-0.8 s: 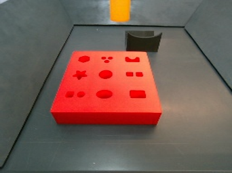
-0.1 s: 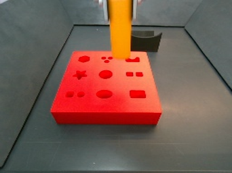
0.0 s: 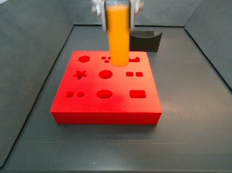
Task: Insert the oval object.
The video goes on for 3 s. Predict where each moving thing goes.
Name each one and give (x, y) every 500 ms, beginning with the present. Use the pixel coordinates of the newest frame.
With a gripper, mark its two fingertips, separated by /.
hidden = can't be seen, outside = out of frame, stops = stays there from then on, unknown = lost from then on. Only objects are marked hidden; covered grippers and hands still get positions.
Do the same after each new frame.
orange oval peg: (119, 35) (115, 52) (111, 67) (105, 71) (100, 75) (104, 76) (101, 81)
robot gripper: (105, 31)/(132, 30) (101, 49)/(127, 48) (97, 65)/(122, 63) (92, 69)/(116, 68) (87, 73)/(109, 73) (92, 74)/(114, 73) (90, 79)/(112, 80)

